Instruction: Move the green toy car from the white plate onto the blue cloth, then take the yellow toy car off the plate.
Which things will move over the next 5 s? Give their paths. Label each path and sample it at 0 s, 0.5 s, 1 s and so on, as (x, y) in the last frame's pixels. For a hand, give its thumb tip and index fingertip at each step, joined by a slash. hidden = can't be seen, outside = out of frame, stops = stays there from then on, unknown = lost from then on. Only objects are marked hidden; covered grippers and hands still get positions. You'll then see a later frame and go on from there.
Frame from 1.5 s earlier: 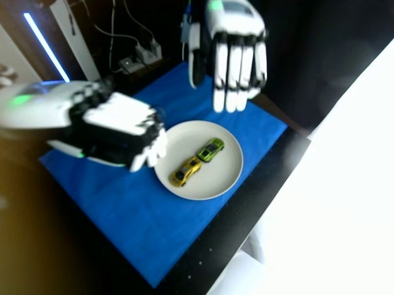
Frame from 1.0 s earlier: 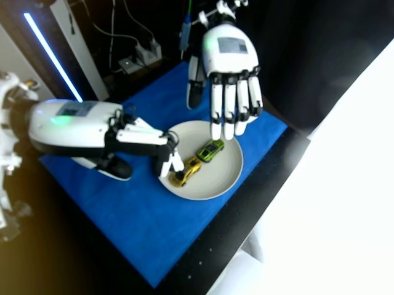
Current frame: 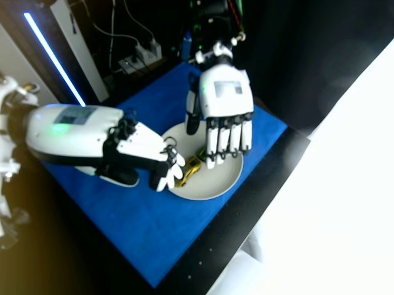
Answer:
green toy car: (211, 150) (211, 150) (211, 150) (212, 149) (211, 149) (207, 148) (203, 139) (194, 116) (182, 87) (176, 94) (173, 96)
left robot hand: (136, 182)/(158, 190) (136, 180)/(157, 189) (137, 179)/(157, 188) (137, 179)/(157, 187) (136, 179)/(158, 186) (135, 180)/(155, 186) (132, 182)/(151, 188) (130, 184)/(146, 191) (128, 184)/(141, 193) (127, 185)/(141, 195) (138, 180)/(151, 195)
right robot hand: (191, 133)/(210, 167) (196, 135)/(213, 168) (201, 137)/(217, 168) (203, 139)/(218, 168) (205, 141)/(218, 164) (203, 141)/(215, 160) (199, 133)/(210, 149) (188, 110)/(198, 124) (174, 81)/(180, 94) (166, 79)/(181, 102) (167, 76)/(191, 101)

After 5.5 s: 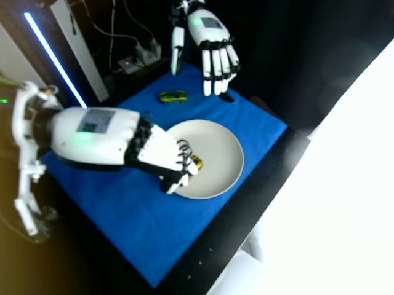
left robot hand: (158, 171)/(168, 192) (172, 186)/(181, 199) (164, 181)/(156, 194) (168, 178)/(164, 189) (171, 180)/(175, 191) (171, 174)/(194, 193) (172, 176)/(193, 194) (173, 177)/(193, 196) (174, 176)/(195, 196) (175, 176)/(196, 194) (177, 176)/(191, 194)
right robot hand: (174, 74)/(207, 95) (174, 77)/(200, 98) (175, 82)/(197, 100) (178, 84)/(198, 101) (178, 84)/(197, 101) (178, 84)/(196, 101) (178, 84)/(196, 101) (180, 85)/(196, 102) (179, 85)/(195, 102) (179, 85)/(195, 99) (183, 85)/(192, 86)

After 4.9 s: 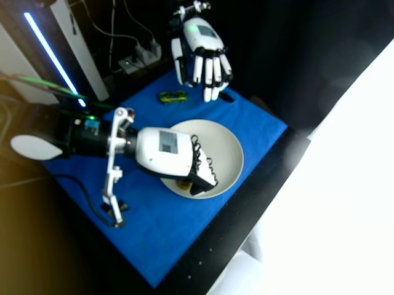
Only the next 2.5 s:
yellow toy car: (187, 174) (185, 174) (179, 172) hidden hidden (121, 141)
left robot hand: (177, 176)/(192, 194) (175, 176)/(187, 195) (165, 173)/(172, 193) (143, 166)/(140, 181) (129, 155)/(133, 165) (114, 144)/(126, 149)
right robot hand: (182, 84)/(192, 85) (183, 86)/(193, 87) (184, 86)/(193, 88) (184, 86)/(194, 90) (182, 85)/(196, 95) (180, 84)/(198, 101)

